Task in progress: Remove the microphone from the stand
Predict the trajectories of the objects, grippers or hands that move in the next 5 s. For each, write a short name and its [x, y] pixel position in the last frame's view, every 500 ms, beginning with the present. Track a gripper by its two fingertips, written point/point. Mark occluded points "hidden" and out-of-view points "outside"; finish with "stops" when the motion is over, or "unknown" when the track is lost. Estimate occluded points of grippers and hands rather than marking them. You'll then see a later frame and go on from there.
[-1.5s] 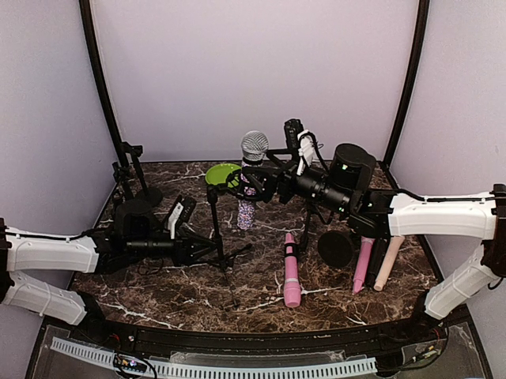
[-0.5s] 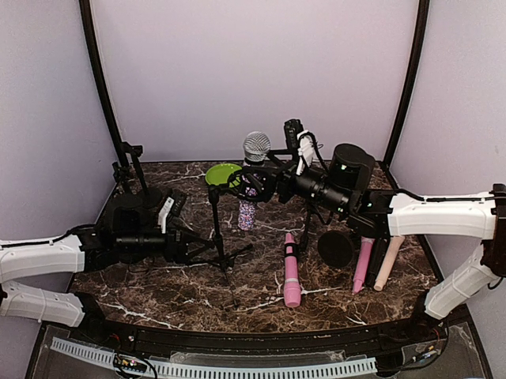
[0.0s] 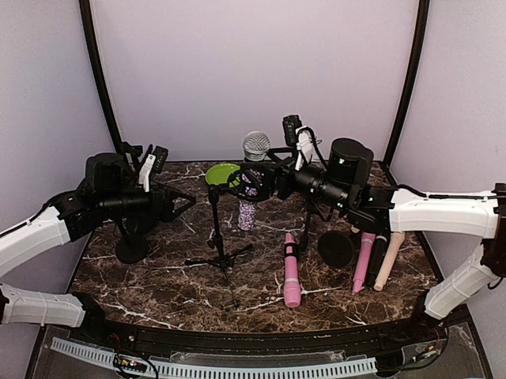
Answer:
glittery purple microphone: [252, 179] [251, 180] [251, 180] [245, 216] [245, 217] [245, 217] [246, 217] [246, 217] [250, 216] [252, 216] [254, 213]
black tripod stand with ring mount: [225, 230] [225, 230] [225, 230] [227, 245] [227, 246] [227, 246] [227, 246] [228, 245] [232, 245] [234, 244] [236, 240]
robot's left gripper: [180, 193]/[195, 200] [180, 178]/[195, 187] [181, 182]/[195, 194] [184, 168]/[195, 182] [215, 205]/[222, 224] [219, 223]/[229, 244] [221, 223]/[228, 238] [223, 225]/[228, 235] [228, 226]/[232, 236] stops
robot's right gripper: [242, 166]/[268, 153] [232, 169]/[260, 154] [230, 173]/[259, 157] [230, 197]/[257, 179] [232, 192]/[259, 176] [233, 190]/[259, 176] [232, 191]/[256, 179] [235, 192]/[249, 184] [238, 193]/[251, 185] [240, 192]/[254, 184] [242, 185]/[257, 178]

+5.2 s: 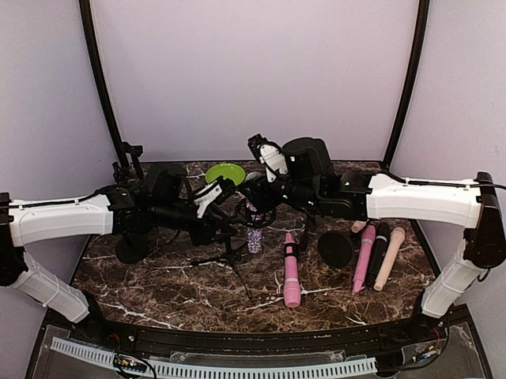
glittery purple microphone: [254, 212] [254, 210] [255, 197] [261, 178] [267, 159] [318, 145] [332, 189] [348, 200] [363, 206] [342, 220] [300, 235]
black tripod stand with ring mount: [236, 240] [236, 242] [235, 242] [235, 242] [235, 242] [211, 216] [190, 198] [190, 187] [192, 177] stops
pink microphone: [292, 273] [292, 273] [292, 273] [292, 273] [292, 273] [292, 273] [292, 273] [292, 273] [292, 273] [292, 273] [280, 274]
robot's left gripper: [231, 223]/[236, 233] [230, 225]/[235, 235] [230, 224]/[235, 234] [229, 223]/[234, 233] [228, 222]/[234, 232] [201, 199]/[209, 206] [179, 179]/[189, 183] [183, 163]/[191, 167] [186, 157]/[195, 162] [172, 138]/[191, 144] [151, 155]/[171, 162]
robot's right gripper: [239, 187]/[254, 179] [240, 192]/[253, 182] [240, 168]/[255, 161] [244, 151]/[259, 144] [259, 124]/[274, 118] [316, 110]/[332, 108] [329, 156]/[344, 155] [343, 165]/[358, 166] [367, 169]/[379, 173] [348, 178]/[359, 182] [292, 199]/[303, 201]

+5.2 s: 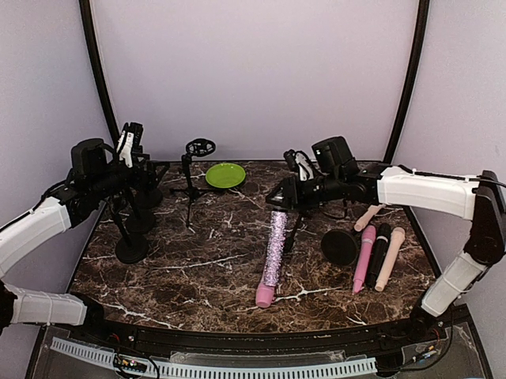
glittery purple microphone: [277, 239] [284, 245] [290, 250] [293, 253] [293, 253] [293, 255] [293, 264] stops
pink microphone: [270, 274] [264, 277] [258, 279] [255, 280] [255, 280] [255, 280] [255, 280] [255, 280] [253, 278] [225, 259] [216, 259]
black round-base microphone stand: [301, 208] [300, 210] [298, 213] [297, 214] [297, 214] [297, 214] [297, 214] [297, 214] [297, 214] [289, 208] [286, 212]
robot's left gripper: [149, 157]/[168, 164] [149, 157]/[168, 164] [150, 158]/[169, 166] [151, 160]/[170, 167] [152, 161]/[171, 169] [152, 161]/[172, 169] [152, 161]/[172, 170] [151, 161]/[171, 170] [155, 166]/[174, 175] [156, 170]/[176, 179] [154, 166]/[174, 175]
robot's right gripper: [267, 200]/[278, 202] [250, 207]/[260, 209] [287, 214]/[299, 218] [293, 215]/[305, 220] [293, 216]/[309, 222] [292, 212]/[312, 217] [290, 187]/[313, 184] [291, 175]/[313, 168] [301, 190]/[315, 182] [306, 189]/[310, 187] [305, 195]/[308, 193]

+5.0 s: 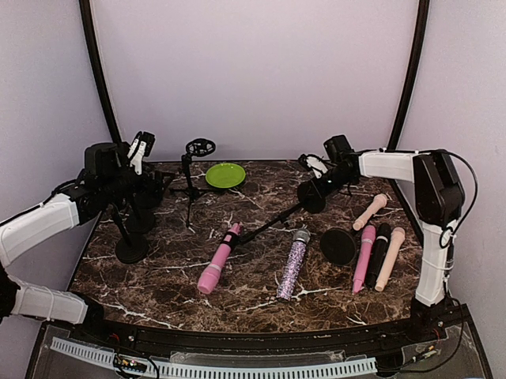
pink microphone: [217, 261] [194, 208] [193, 143] [196, 77] [153, 70] [148, 72] [152, 78] [168, 94] [191, 118] [194, 122] [194, 122]
black round-base microphone stand: [286, 213] [279, 190] [277, 164] [274, 140] [241, 144] [234, 151] [233, 157] [233, 181] [233, 212] [238, 223] [238, 225]
robot's left gripper: [154, 167]/[174, 176] [137, 138]/[158, 146] [129, 103]/[146, 106] [175, 138]/[191, 141] [225, 145]/[242, 152] [226, 136]/[234, 139] [225, 139]/[228, 140] [224, 167]/[227, 169] [229, 199]/[232, 201] [236, 203]/[237, 205] [235, 204]/[237, 206]
robot's right gripper: [305, 195]/[308, 193] [305, 181]/[310, 181] [315, 171]/[319, 174] [307, 158]/[310, 162] [272, 165]/[275, 169] [264, 172]/[266, 176] [262, 176]/[266, 181] [274, 153]/[288, 160] [260, 167]/[266, 164] [225, 189]/[230, 183] [221, 189]/[227, 184]

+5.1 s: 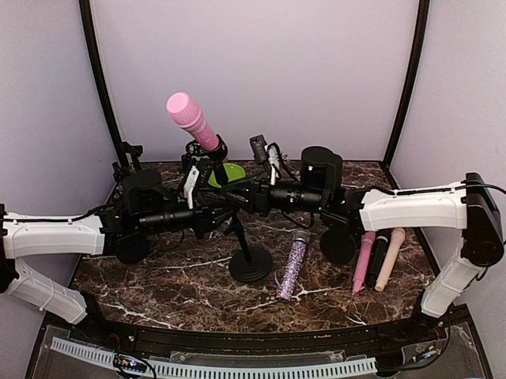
pink microphone: [194, 122] [198, 119] [219, 112] [230, 108] [234, 108] [226, 129] [232, 132] [230, 137] stops
black round-base microphone stand: [238, 225] [237, 226] [242, 226] [249, 221] [251, 215] [247, 217] stops
robot's left gripper: [236, 205]/[238, 207] [237, 206]/[238, 208] [230, 195]/[241, 209] [219, 197]/[229, 213] [223, 205]/[235, 217] [204, 209]/[216, 218] [200, 211]/[213, 221] [198, 208]/[211, 219] [194, 208]/[208, 217] [197, 208]/[212, 221] [228, 196]/[242, 208]
robot's right gripper: [221, 192]/[227, 187] [219, 191]/[222, 188] [226, 189]/[227, 188] [242, 175]/[244, 173] [241, 175]/[244, 173] [236, 183]/[239, 181] [239, 186]/[243, 183] [238, 193]/[253, 181] [256, 198]/[278, 180] [294, 170]/[316, 162] [322, 149]/[343, 156]

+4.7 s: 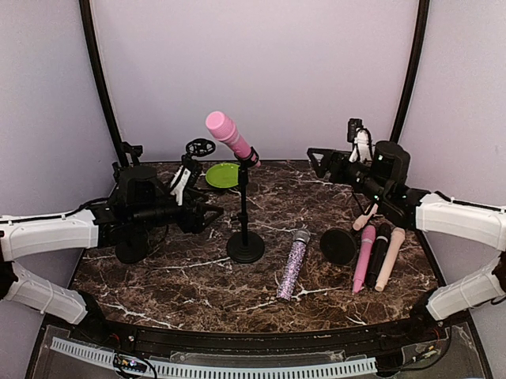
robot's left gripper: [208, 198]/[222, 210] [226, 220]/[238, 236] [227, 217]/[237, 233] [235, 214]/[240, 221] [235, 214]/[239, 220] [236, 217]/[238, 220] [237, 221]/[239, 222] [237, 222]/[238, 222] [230, 216]/[238, 218] [224, 210]/[235, 224] [227, 218]/[236, 235]
robot's right gripper: [309, 151]/[332, 153] [320, 174]/[340, 177] [316, 177]/[333, 175] [321, 179]/[336, 176] [319, 182]/[335, 179] [307, 193]/[323, 187] [281, 207]/[297, 197] [280, 200]/[297, 192] [289, 194]/[306, 187] [292, 199]/[310, 192] [294, 200]/[314, 193]

